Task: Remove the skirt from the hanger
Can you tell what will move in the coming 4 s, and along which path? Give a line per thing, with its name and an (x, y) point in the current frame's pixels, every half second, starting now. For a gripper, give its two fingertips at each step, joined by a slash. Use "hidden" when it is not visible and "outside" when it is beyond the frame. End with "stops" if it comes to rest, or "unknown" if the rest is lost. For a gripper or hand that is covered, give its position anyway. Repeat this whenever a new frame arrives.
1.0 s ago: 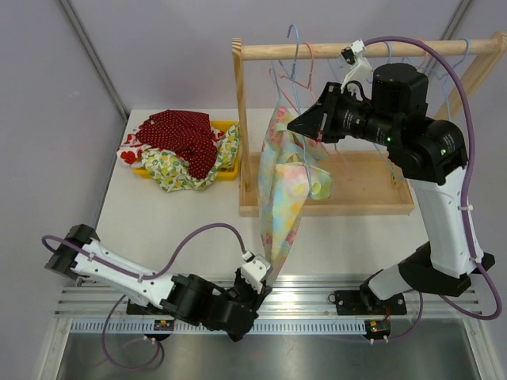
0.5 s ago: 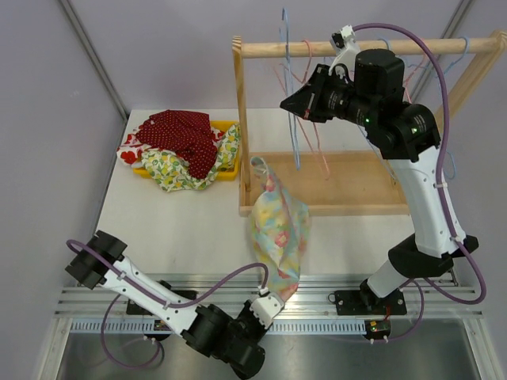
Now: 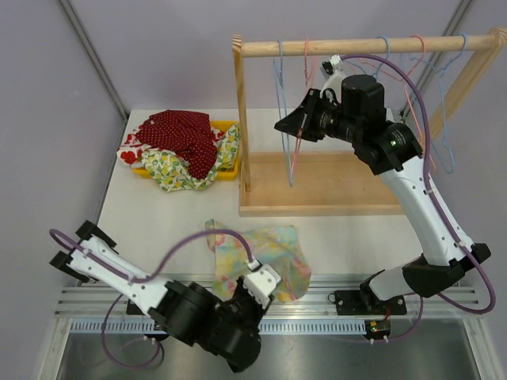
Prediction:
pastel floral skirt: (260, 260) (218, 183) (188, 160) (168, 151) stops
pink wire hanger: (302, 109) (305, 97) (310, 103) (307, 106) (307, 109) (298, 110) (309, 111) (300, 110) (308, 108)
pink wire hanger: (407, 103) (401, 104) (397, 106) stops
robot's left gripper: (272, 295)/(272, 295) (181, 139)/(181, 139) (174, 53)/(174, 53) (198, 158)/(218, 153) (150, 116)/(181, 113) (146, 200)/(175, 195) (143, 203)/(173, 197) (146, 183)/(177, 182) (148, 200)/(176, 196)
robot's right gripper: (279, 126)/(279, 126) (275, 125)/(298, 130) (309, 142)/(331, 142) (324, 151)/(348, 150) (343, 173)/(367, 167) (373, 198)/(397, 199) (373, 201)/(398, 204) (370, 202)/(395, 205) (372, 205)/(397, 208)

